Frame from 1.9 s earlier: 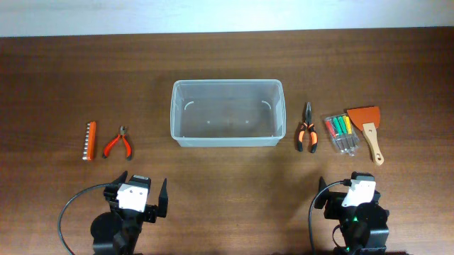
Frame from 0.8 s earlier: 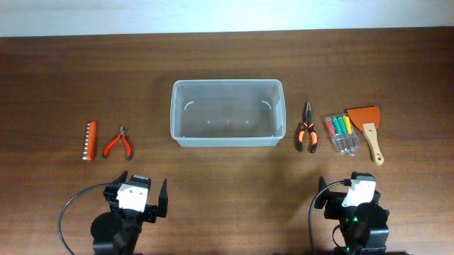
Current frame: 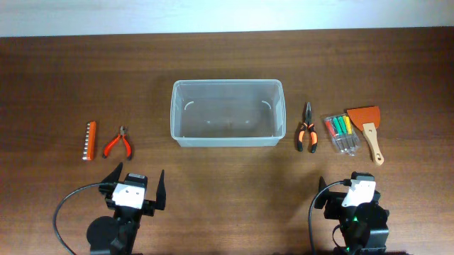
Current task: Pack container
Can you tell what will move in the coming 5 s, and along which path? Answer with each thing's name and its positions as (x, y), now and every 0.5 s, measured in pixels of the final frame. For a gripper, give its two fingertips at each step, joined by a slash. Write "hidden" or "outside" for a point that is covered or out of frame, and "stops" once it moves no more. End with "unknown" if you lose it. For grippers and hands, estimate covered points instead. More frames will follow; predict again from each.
robot's left gripper: (123, 164)/(162, 171) (116, 156)/(156, 162) (90, 101)/(130, 105) (93, 88)/(131, 91) stops
robot's right gripper: (322, 178)/(357, 181) (318, 175)/(354, 174) (327, 118)/(367, 114) (357, 109)/(400, 112) (378, 122)/(414, 129) (365, 128)/(396, 130) (365, 124)/(393, 123) (358, 130)/(384, 129) (357, 127)/(384, 125) (354, 132)/(378, 129) (355, 135)/(378, 133)

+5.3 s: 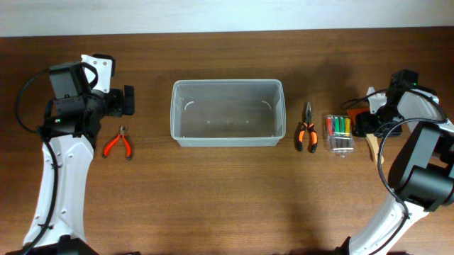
orange scraper with wooden handle: (368, 130) (368, 130) (368, 130) (368, 130) (368, 130) (367, 130) (367, 130) (366, 130) (372, 110) (321, 75) (254, 85)
robot's right gripper: (356, 135)/(377, 134) (358, 134)/(375, 133) (359, 133)/(375, 133) (363, 137)/(379, 136) (361, 135)/(379, 134) (359, 133)/(374, 132) (361, 133)/(372, 133) (362, 133)/(371, 133) (368, 122)/(376, 122) (332, 65)/(340, 63) (235, 90)/(238, 84)

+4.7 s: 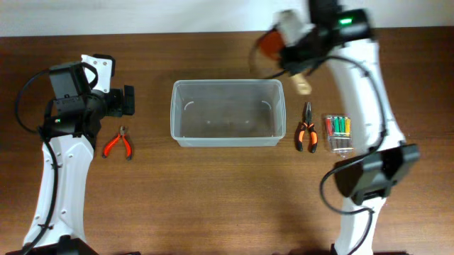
orange scraper with wooden handle: (285, 59) (233, 101) (240, 110) stops
robot's right gripper: (281, 63)/(287, 59) (235, 104)/(236, 98) (241, 115)/(244, 92) (266, 74)/(287, 45) (356, 64)/(390, 68) (334, 114)/(365, 117) (327, 124)/(356, 124) (323, 131)/(351, 128) (327, 136)/(354, 134) (329, 134)/(352, 132) (333, 132)/(350, 131)

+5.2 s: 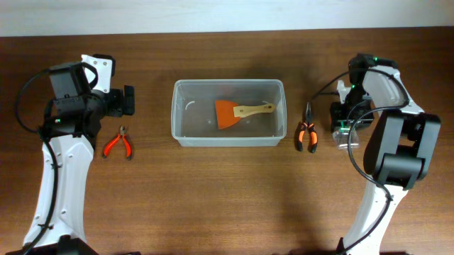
clear pack of coloured screwdrivers: (345, 131) (313, 98) (262, 92) (251, 117) (257, 118) (254, 119) (251, 122) stops
robot's right gripper: (335, 130)/(351, 130) (321, 81)/(337, 78) (230, 98)/(240, 84) (250, 124)/(254, 111) (254, 126)/(259, 108) (253, 89)/(263, 61) (282, 74)/(306, 54) (319, 112)/(342, 115) (314, 127)/(335, 130) (306, 137)/(324, 138) (310, 135)/(324, 135)

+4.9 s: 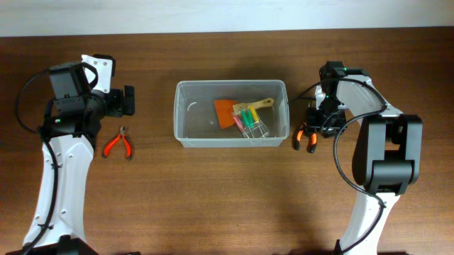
orange and black long-nose pliers: (307, 129) (309, 128) (312, 127) (302, 106) (283, 73) (237, 84) (219, 107) (213, 120) (216, 127) stops
robot's right gripper: (309, 136)/(325, 136) (314, 134)/(323, 134) (316, 133)/(322, 133) (328, 126)/(330, 127) (313, 62)/(314, 62) (230, 93)/(230, 92) (224, 113)/(224, 112) (212, 114)/(212, 114) (212, 122)/(208, 109) (260, 46)/(273, 32) (368, 36)/(404, 40)

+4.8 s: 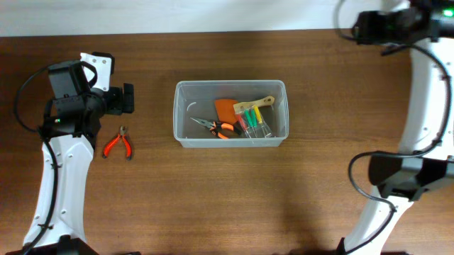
small red cutting pliers: (118, 143) (118, 143) (118, 143) (118, 143) (118, 143) (118, 143) (118, 143) (118, 143) (118, 143) (111, 122) hidden
robot's left gripper: (93, 85)/(130, 89) (99, 79)/(136, 83) (103, 95)/(137, 92) (112, 138)/(137, 127) (121, 154)/(143, 143) (120, 151)/(139, 142) (122, 150)/(136, 144) (123, 150)/(134, 145) (128, 148)/(130, 147) (125, 135)/(127, 135) (120, 61)/(122, 61)
robot's right gripper: (352, 30)/(377, 29) (374, 39)/(410, 46) stops

